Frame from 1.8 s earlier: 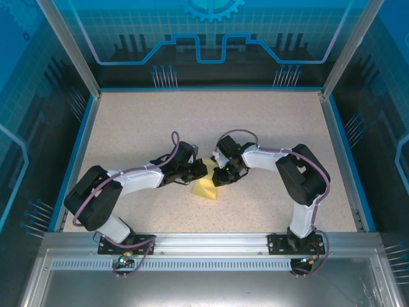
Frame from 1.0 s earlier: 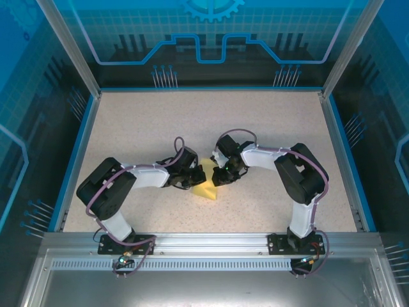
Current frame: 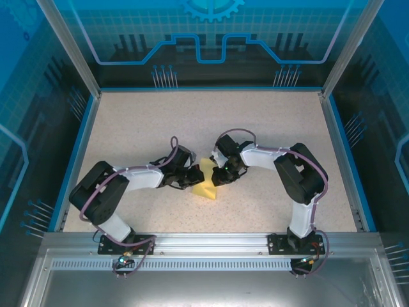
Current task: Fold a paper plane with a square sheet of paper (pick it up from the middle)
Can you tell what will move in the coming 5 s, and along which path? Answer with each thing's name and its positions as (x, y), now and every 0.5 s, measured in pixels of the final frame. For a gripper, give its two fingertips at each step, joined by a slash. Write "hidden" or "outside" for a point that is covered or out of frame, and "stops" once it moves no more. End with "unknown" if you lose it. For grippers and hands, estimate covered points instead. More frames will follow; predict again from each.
robot's right gripper: (216, 186)/(217, 185) (215, 184)/(216, 184) (207, 194)/(209, 193) (208, 198)/(210, 197) (209, 194)/(211, 194) (211, 196)/(213, 196) (212, 197)/(213, 197) (211, 198)/(213, 198) (212, 201)/(213, 201) (211, 199)/(213, 198) (212, 204)/(214, 204)

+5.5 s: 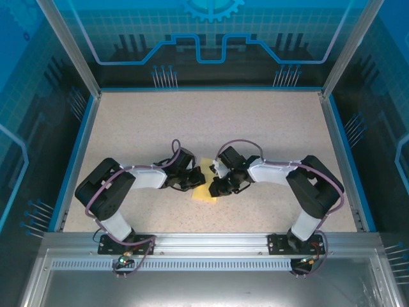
robot's left gripper: (204, 183)/(204, 183) (204, 183)/(204, 183) (203, 183)/(203, 183) (204, 183)/(204, 183) (204, 183)/(204, 183) (208, 184)/(208, 184) (209, 189)/(209, 189) (204, 183)/(204, 183) (193, 174)/(195, 173) (187, 178)/(196, 174) (196, 187)/(203, 184)
robot's right gripper: (211, 196)/(212, 195) (206, 191)/(208, 191) (213, 199)/(214, 199) (214, 196)/(216, 196) (212, 197)/(214, 197) (212, 197)/(214, 197) (213, 198)/(214, 197) (213, 198)/(215, 198) (212, 198)/(214, 198) (212, 174)/(223, 173) (212, 179)/(220, 178)

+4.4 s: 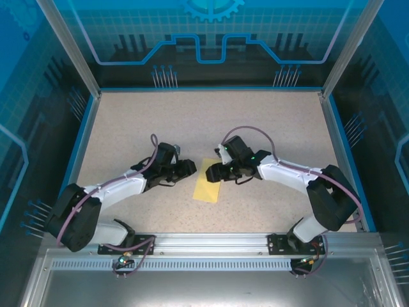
yellow paper sheet: (209, 180) (209, 180) (209, 180) (209, 180) (209, 180) (209, 177) (193, 162) (187, 154) (197, 157) (206, 161) (205, 167)
robot's left gripper: (187, 173)/(195, 169) (195, 186)/(202, 182) (196, 190)/(202, 186) (197, 189)/(204, 185) (205, 185)/(212, 182) (210, 184)/(210, 184) (200, 160)/(200, 160) (186, 164)/(186, 164) (199, 175)/(199, 175) (207, 178)/(219, 184) (173, 172)/(193, 171)
robot's right gripper: (208, 178)/(219, 176) (212, 178)/(221, 177) (211, 181)/(218, 180) (214, 182)/(215, 182) (217, 180)/(218, 180) (216, 177)/(223, 177) (234, 157)/(254, 156) (251, 155)/(273, 157) (253, 157)/(276, 160) (251, 157)/(272, 161) (214, 161)/(228, 160)

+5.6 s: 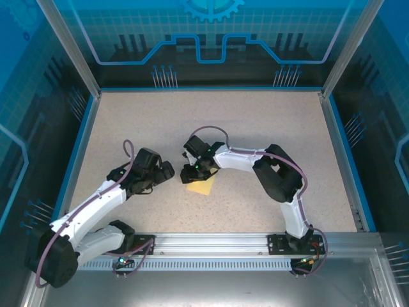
yellow paper sheet: (203, 175) (207, 176) (211, 177) (212, 177) (212, 177) (212, 177) (211, 176) (209, 174) stops
robot's left gripper: (148, 181)/(168, 171) (157, 182)/(176, 172) (198, 179)/(203, 178) (202, 179)/(204, 178) (202, 179)/(204, 179) (202, 179)/(204, 179) (202, 179)/(204, 179) (202, 178)/(204, 178) (202, 165)/(203, 165) (198, 170)/(199, 170) (198, 170)/(199, 170)
robot's right gripper: (184, 182)/(192, 181) (202, 195)/(208, 191) (220, 182)/(229, 183) (219, 184)/(228, 186) (220, 188)/(229, 191) (217, 190)/(224, 192) (221, 189)/(222, 190) (210, 185)/(211, 185) (207, 181)/(207, 181) stops

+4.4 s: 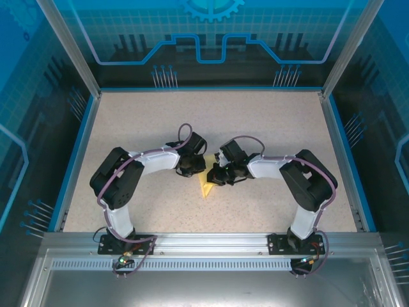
robot's left gripper: (198, 170)/(199, 170) (198, 170)/(199, 170) (198, 170)/(199, 170) (198, 171)/(199, 170) (197, 170)/(198, 170) (182, 167)/(183, 166) (186, 170)/(187, 170) (201, 177)/(201, 177) stops
robot's right gripper: (207, 182)/(207, 182) (206, 180)/(206, 180) (206, 181)/(206, 182) (205, 181)/(205, 181) (203, 180)/(206, 181) (201, 179)/(206, 181) (203, 180)/(206, 181) (205, 181)/(205, 181) (205, 181)/(205, 181) (207, 180)/(207, 180) (220, 178)/(220, 178)

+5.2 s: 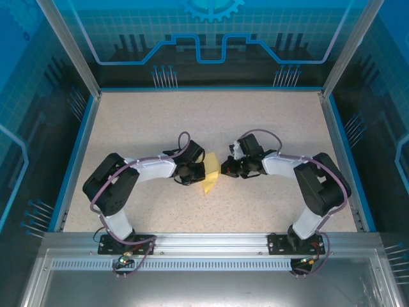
robot's right gripper: (221, 173)/(221, 173) (213, 174)/(213, 174) (221, 165)/(221, 165) (212, 177)/(212, 177) (219, 171)/(219, 171) (215, 172)/(215, 172) (205, 191)/(205, 191) (207, 194)/(207, 194) (209, 185)/(209, 185) (209, 187)/(209, 187) (212, 188)/(212, 188)

